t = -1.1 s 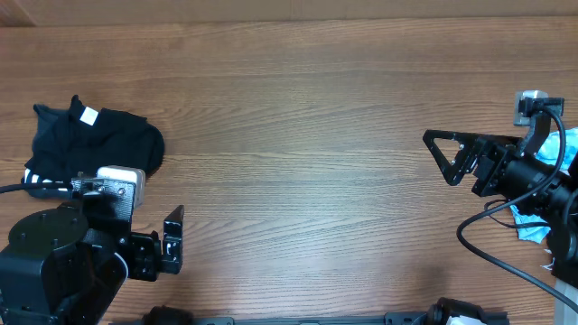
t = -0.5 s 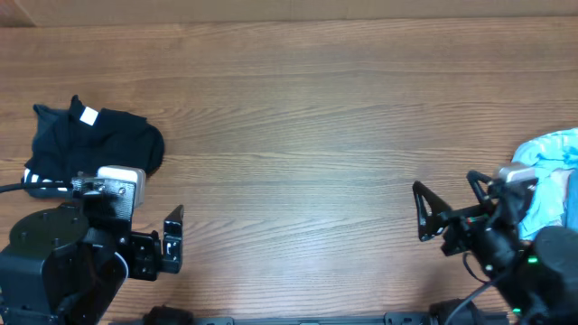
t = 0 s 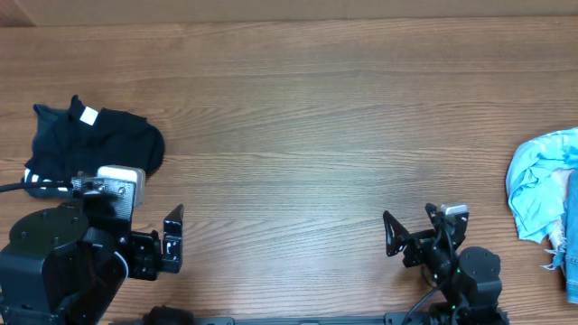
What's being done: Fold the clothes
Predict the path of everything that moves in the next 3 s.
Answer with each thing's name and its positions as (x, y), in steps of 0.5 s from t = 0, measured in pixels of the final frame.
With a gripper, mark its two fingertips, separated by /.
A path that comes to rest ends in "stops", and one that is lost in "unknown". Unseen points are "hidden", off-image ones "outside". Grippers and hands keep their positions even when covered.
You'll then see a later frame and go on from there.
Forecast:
robot's left gripper: (113, 199)/(181, 208) (113, 199)/(181, 208) (118, 209)/(184, 217) (179, 204)/(225, 215) (188, 201)/(231, 212) stops

